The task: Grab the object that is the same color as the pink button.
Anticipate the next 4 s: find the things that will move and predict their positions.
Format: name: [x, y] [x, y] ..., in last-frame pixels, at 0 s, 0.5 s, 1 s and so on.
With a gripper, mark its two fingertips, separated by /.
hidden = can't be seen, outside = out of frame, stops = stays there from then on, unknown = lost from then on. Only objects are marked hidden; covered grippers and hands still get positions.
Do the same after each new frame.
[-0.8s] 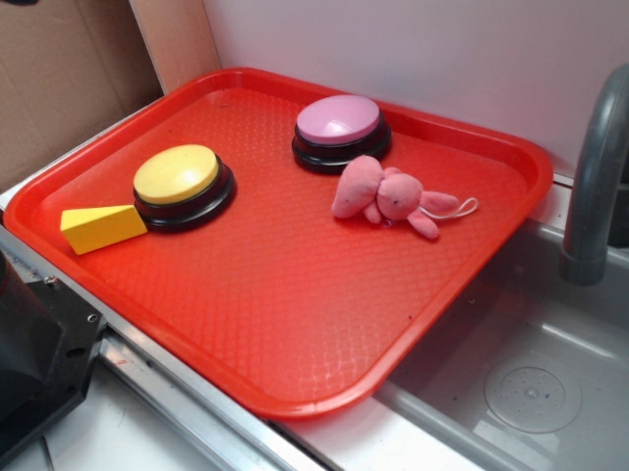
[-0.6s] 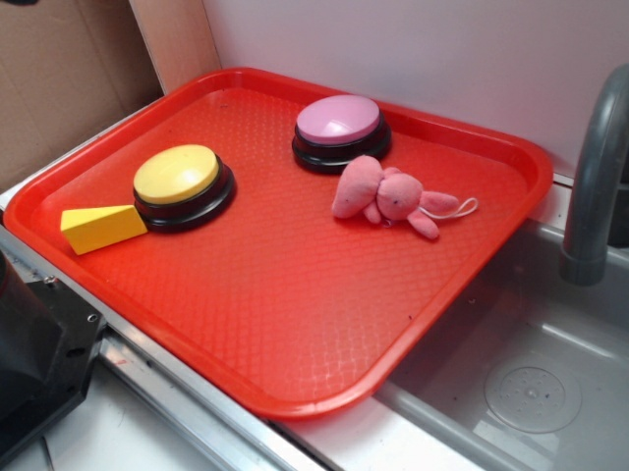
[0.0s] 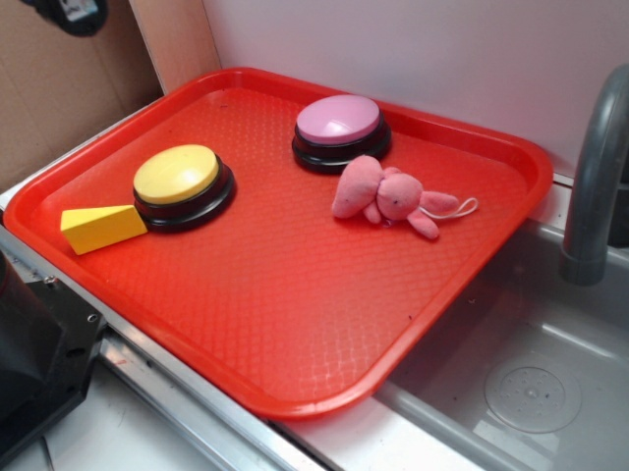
pink plush bunny: [386, 195] [386, 195] [386, 195] [385, 195] [379, 187] [364, 165] [350, 143] [238, 104] [171, 80]
robot's right gripper: [57, 7]/[94, 28] [203, 11]/[216, 55] [344, 84]/[339, 134] [399, 149]/[383, 196] [406, 181]/[390, 226] [408, 197]/[396, 231] [364, 157]/[363, 188] [248, 96]/[266, 118] [152, 92]/[184, 102]

